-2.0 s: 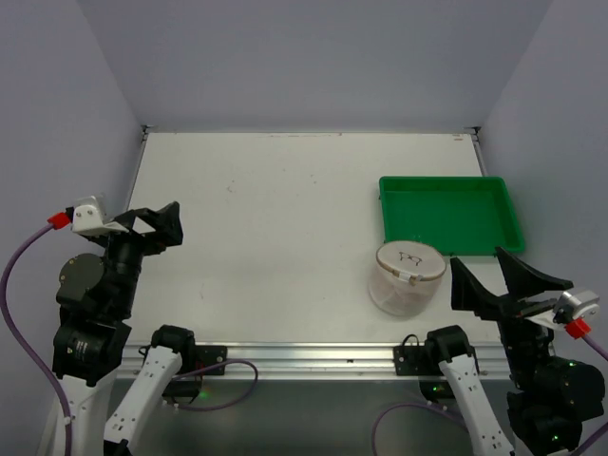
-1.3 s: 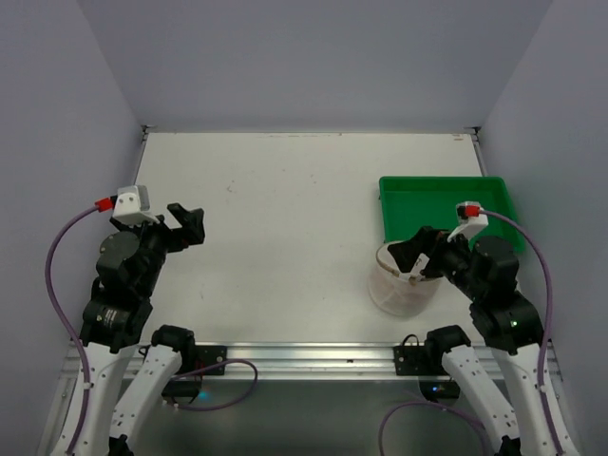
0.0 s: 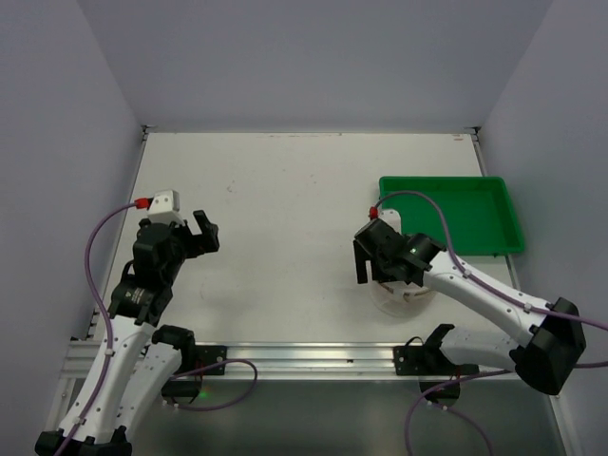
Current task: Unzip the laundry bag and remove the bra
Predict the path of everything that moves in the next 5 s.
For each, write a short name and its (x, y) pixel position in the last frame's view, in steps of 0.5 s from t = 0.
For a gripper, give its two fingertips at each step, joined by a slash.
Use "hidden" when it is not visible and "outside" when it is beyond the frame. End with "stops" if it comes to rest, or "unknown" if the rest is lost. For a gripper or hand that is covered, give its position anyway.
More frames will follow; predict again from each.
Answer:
white mesh laundry bag: (406, 282) (413, 283) (373, 279) (308, 269) (266, 261) (273, 259) (283, 249) stops
robot's left gripper: (181, 230)/(215, 226) (179, 231)/(214, 226) (179, 231)/(213, 226) (180, 231)/(214, 227) (207, 239)/(236, 233) (249, 267)/(265, 262) (273, 248)/(273, 248) stops
robot's right gripper: (366, 274)/(399, 270) (387, 277)/(389, 276) (341, 274)/(342, 273) (262, 247)/(268, 243) (269, 252)/(298, 229) (310, 267)/(338, 257) (312, 265)/(339, 256) (307, 268)/(315, 263) (295, 274)/(301, 270) stops

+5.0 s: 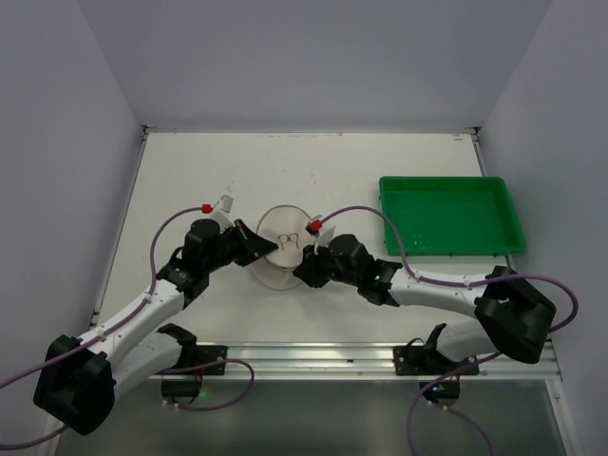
white mesh laundry bag: (283, 247) (287, 250) (284, 247) (281, 245) (281, 244) (290, 243) (299, 237) (302, 239) stops
robot's left gripper: (276, 246)/(276, 246) (272, 251)/(272, 251) (257, 225)/(278, 222) (240, 249)/(265, 240) (269, 262)/(276, 259) (279, 252)/(279, 252) (277, 233)/(279, 233) (245, 237)/(274, 234) (261, 264)/(284, 256) (280, 254)/(280, 254) (282, 242)/(282, 242)
robot's right gripper: (294, 272)/(297, 270) (309, 272)/(309, 272) (301, 280)/(301, 280) (277, 271)/(278, 271) (277, 272)/(277, 272) (297, 275)/(297, 275) (298, 275)/(299, 274) (285, 276)/(286, 275) (280, 274)/(280, 274) (290, 283)/(290, 282) (304, 282)/(305, 282)

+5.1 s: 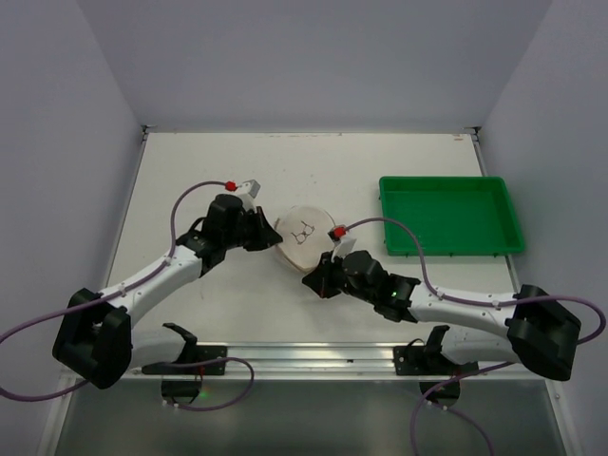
robot's left gripper: (278, 237)/(279, 237) (250, 236)/(275, 232) (265, 260)/(285, 253) (282, 255)/(282, 255) (289, 242)/(289, 242) (255, 229)/(284, 224) (260, 262)/(282, 254) (285, 256)/(285, 256) (287, 235)/(288, 235) (257, 227)/(285, 223) (269, 259)/(292, 254)
robot's right gripper: (303, 280)/(304, 280) (287, 276)/(287, 276) (279, 276)/(280, 276) (288, 280)/(288, 280) (304, 280)/(304, 280) (289, 285)/(290, 285) (278, 283)/(278, 283) (294, 286)/(295, 286) (303, 282)/(304, 282) (290, 281)/(290, 281) (280, 279)/(281, 279)

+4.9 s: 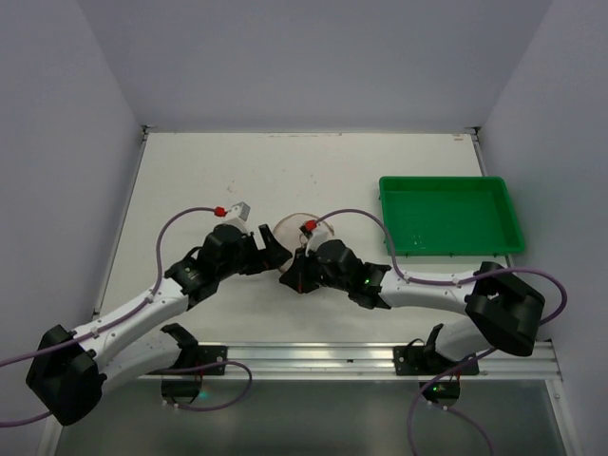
white mesh laundry bag: (303, 245) (307, 245) (311, 245) (312, 245) (312, 247) (317, 249) (318, 245) (316, 248) (317, 252) (318, 254) (293, 243)
robot's left gripper: (266, 258)/(290, 253) (287, 257)/(287, 257) (296, 241)/(297, 241) (272, 235)/(299, 233) (275, 261)/(291, 258) (296, 254)/(296, 254) (272, 233)/(293, 232) (272, 257)/(294, 252) (297, 259)/(297, 259) (303, 256)/(303, 256) (279, 257)/(279, 257)
robot's right gripper: (281, 279)/(281, 279) (286, 281)/(287, 281) (307, 282)/(308, 281) (299, 283)/(299, 282) (288, 279)/(288, 279) (303, 281)/(303, 281) (306, 285)/(307, 285) (288, 277)/(288, 277) (295, 279)/(295, 279) (310, 278)/(310, 278) (319, 300)/(323, 299)

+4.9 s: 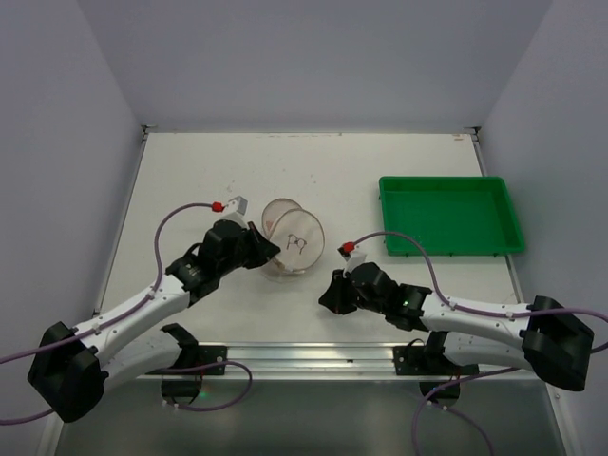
white mesh laundry bag: (292, 239) (298, 268) (295, 267) (295, 267) (295, 267) (289, 276) (291, 279) (289, 275) (285, 269) (286, 281) (290, 290)
pale pink bra: (283, 239) (286, 263) (284, 266) (284, 266) (284, 267) (279, 277) (280, 279) (280, 273) (268, 268) (264, 281) (264, 285)
robot's left gripper: (278, 249)/(278, 249) (280, 292)/(301, 287) (252, 235)/(283, 233) (271, 218)/(295, 225) (281, 233)/(281, 233) (261, 255)/(261, 255) (261, 257)/(261, 257) (259, 242)/(259, 242) (251, 237)/(251, 237) (255, 256)/(255, 256) (252, 265)/(252, 265)
robot's right gripper: (319, 300)/(321, 299) (321, 276)/(342, 273) (322, 269)/(344, 266) (325, 272)/(347, 269) (321, 269)/(343, 266) (282, 238)/(309, 233) (290, 251)/(302, 248) (300, 237)/(300, 237) (335, 255)/(336, 255) (339, 284)/(341, 284) (343, 304)/(362, 299)

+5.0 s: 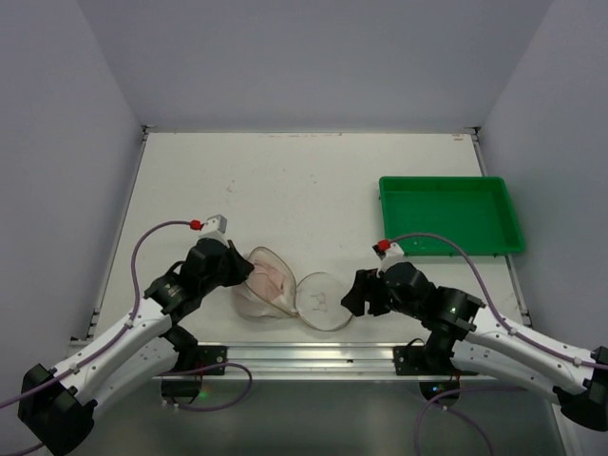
white mesh laundry bag: (291, 291) (291, 291) (291, 291) (293, 295) (297, 301) (297, 305) stops
pale pink bra: (264, 285) (264, 285) (264, 285) (266, 286) (271, 285) (277, 267) (348, 214) (435, 208) (466, 213) (468, 204) (471, 216)
robot's right gripper: (342, 301)/(362, 296) (272, 272)/(288, 262) (255, 282)/(271, 271) (268, 281)/(269, 280) (276, 277)/(276, 277) (293, 260)/(293, 260) (357, 201)/(357, 201) (465, 198)/(465, 198) (476, 206)/(477, 206) (475, 186)/(475, 186) (482, 189)/(490, 216)

